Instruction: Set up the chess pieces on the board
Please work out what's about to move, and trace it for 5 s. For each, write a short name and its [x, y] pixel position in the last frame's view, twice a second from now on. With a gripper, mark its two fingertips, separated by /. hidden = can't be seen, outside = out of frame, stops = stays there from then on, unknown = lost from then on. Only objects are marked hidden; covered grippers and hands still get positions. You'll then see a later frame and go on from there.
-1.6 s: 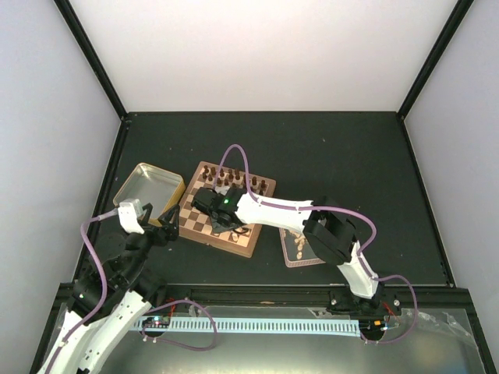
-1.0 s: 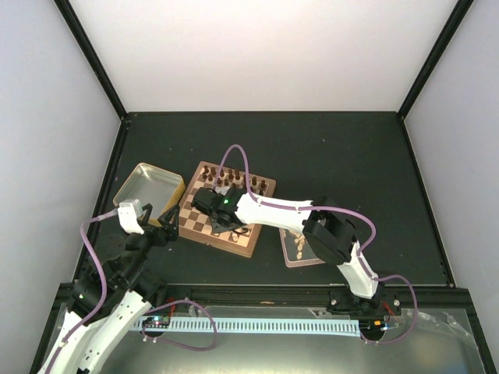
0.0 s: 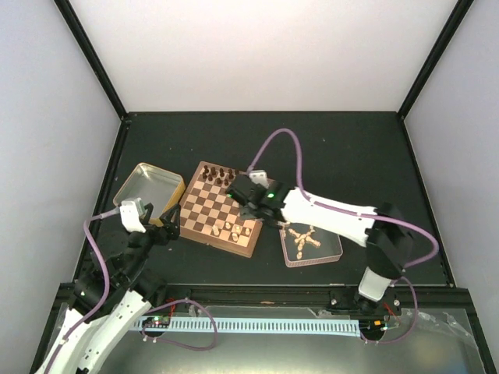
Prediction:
robot's right gripper: [249, 205]/[258, 204] [305, 216]/[312, 216] [301, 211]/[308, 211] [302, 212]/[308, 212] [304, 211]/[307, 211] [304, 210]/[307, 210] [299, 213]/[302, 213] [257, 234]/[260, 233] [244, 240]/[247, 239] stops

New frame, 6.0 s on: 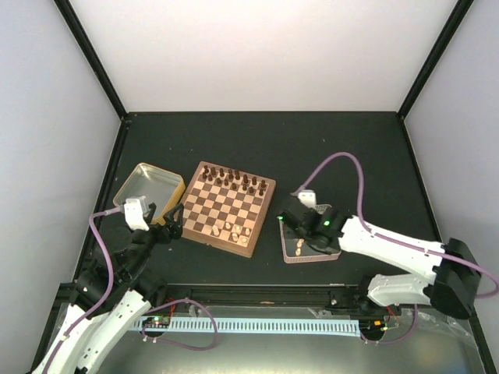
light wooden pawn: hidden hidden hidden hidden [288, 201] [278, 207] [272, 211] [273, 213] [271, 214] hidden hidden
robot's left gripper: [154, 205]/[182, 205] [157, 204]/[185, 204] [160, 204]/[189, 204] [161, 205]/[190, 205] [197, 202]/[219, 208] [249, 199]/[260, 198] [268, 210]/[273, 208] [271, 214]/[272, 213] [251, 206]/[253, 206] [204, 211]/[207, 211] [203, 211]/[206, 211]
robot's right gripper: [289, 222]/[298, 222] [314, 225]/[322, 227] [311, 225]/[318, 226] [313, 226]/[316, 226] [299, 205]/[302, 205] [275, 211]/[277, 210] [272, 215]/[273, 213] [272, 217]/[273, 215] [274, 216]/[285, 207] [284, 208]/[299, 207] [286, 209]/[301, 210]

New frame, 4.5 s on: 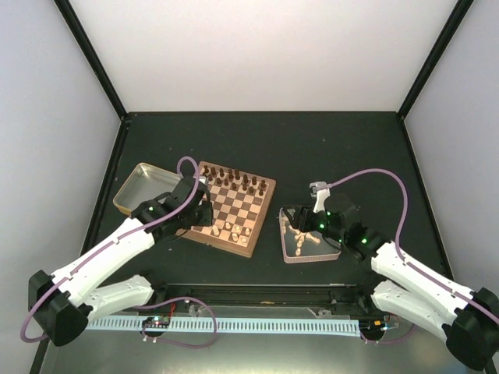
robot's left gripper: [206, 210]/[209, 210] [202, 211]/[205, 211] [203, 212]/[206, 212] [201, 217]/[204, 217] [198, 217]/[206, 217] [191, 214]/[195, 214] [182, 212]/[185, 211] [177, 212]/[188, 211] [182, 203]/[194, 201] [192, 204]/[204, 203] [193, 204]/[205, 202]
robot's right gripper: [284, 208]/[298, 207] [286, 209]/[301, 210] [286, 209]/[301, 210] [285, 209]/[301, 209] [285, 208]/[301, 209] [285, 208]/[301, 209] [285, 209]/[301, 209] [287, 211]/[304, 212] [295, 224]/[304, 224] [299, 235]/[306, 234] [304, 234]/[305, 234]

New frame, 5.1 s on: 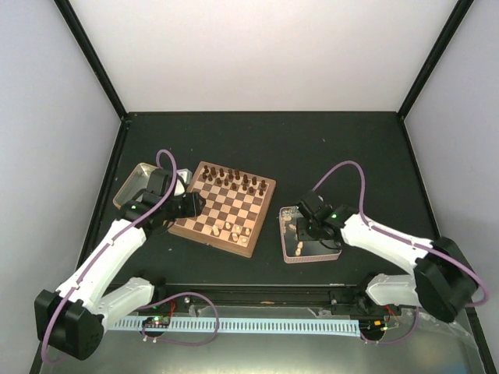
robot's left gripper: [193, 203]/[204, 202] [176, 196]/[189, 195] [132, 209]/[149, 206] [133, 211]/[151, 207] [132, 211]/[150, 207] [132, 211]/[150, 207] [141, 207]/[161, 205] [165, 194]/[183, 195] [167, 190]/[185, 191] [166, 190]/[184, 191] [161, 192]/[180, 192]
robot's right gripper: [304, 230]/[306, 230] [275, 212]/[277, 211] [199, 214]/[201, 213] [192, 217]/[194, 217] [194, 216]/[196, 215] [190, 216]/[198, 212] [223, 192]/[235, 189] [298, 231]/[309, 230] [297, 239]/[304, 238] [300, 243]/[302, 243] [296, 225]/[298, 225]

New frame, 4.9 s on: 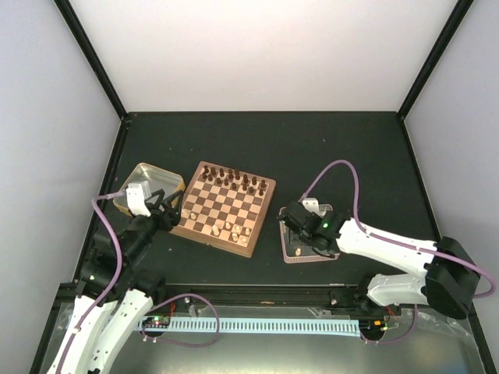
robot's left gripper: [163, 191]/[181, 191] [152, 196]/[172, 196] [141, 201]/[163, 201] [134, 203]/[156, 202] [132, 205]/[154, 203] [132, 205]/[154, 203] [132, 205]/[154, 203] [139, 202]/[161, 201] [157, 196]/[177, 196] [161, 195]/[180, 195] [165, 194]/[184, 194]
robot's right gripper: [300, 231]/[302, 231] [268, 205]/[269, 205] [218, 204]/[220, 203] [202, 213]/[204, 213] [201, 218]/[203, 217] [198, 216]/[204, 213] [208, 207]/[216, 204] [280, 207]/[288, 206] [299, 229]/[307, 227] [293, 230]/[297, 228] [294, 227]/[296, 226]

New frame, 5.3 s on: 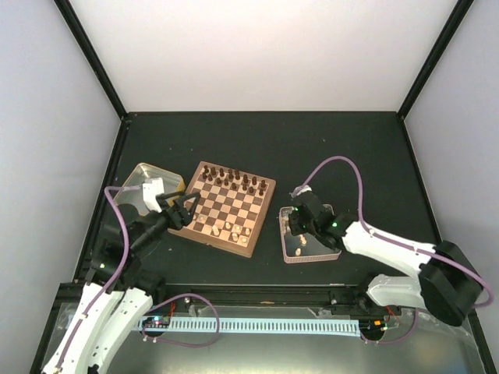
light wooden bishop: hidden [274, 216] [269, 216] [264, 217] [263, 218] hidden hidden hidden hidden hidden hidden
robot's left gripper: [184, 193]/[199, 194] [238, 196]/[248, 194] [257, 207]/[266, 206] [260, 215]/[265, 215] [259, 214]/[261, 214] [206, 204]/[210, 204] [192, 217]/[195, 217] [196, 222]/[199, 222] [195, 225]/[199, 225] [195, 223]/[200, 223] [187, 218]/[201, 217]
robot's right gripper: [293, 215]/[296, 214] [280, 217]/[282, 215] [266, 220]/[267, 218] [262, 220]/[263, 217] [260, 225]/[267, 211] [272, 218]/[286, 209] [274, 217]/[291, 211] [276, 216]/[293, 212] [276, 216]/[293, 212] [276, 216]/[293, 212] [284, 213]/[301, 211]

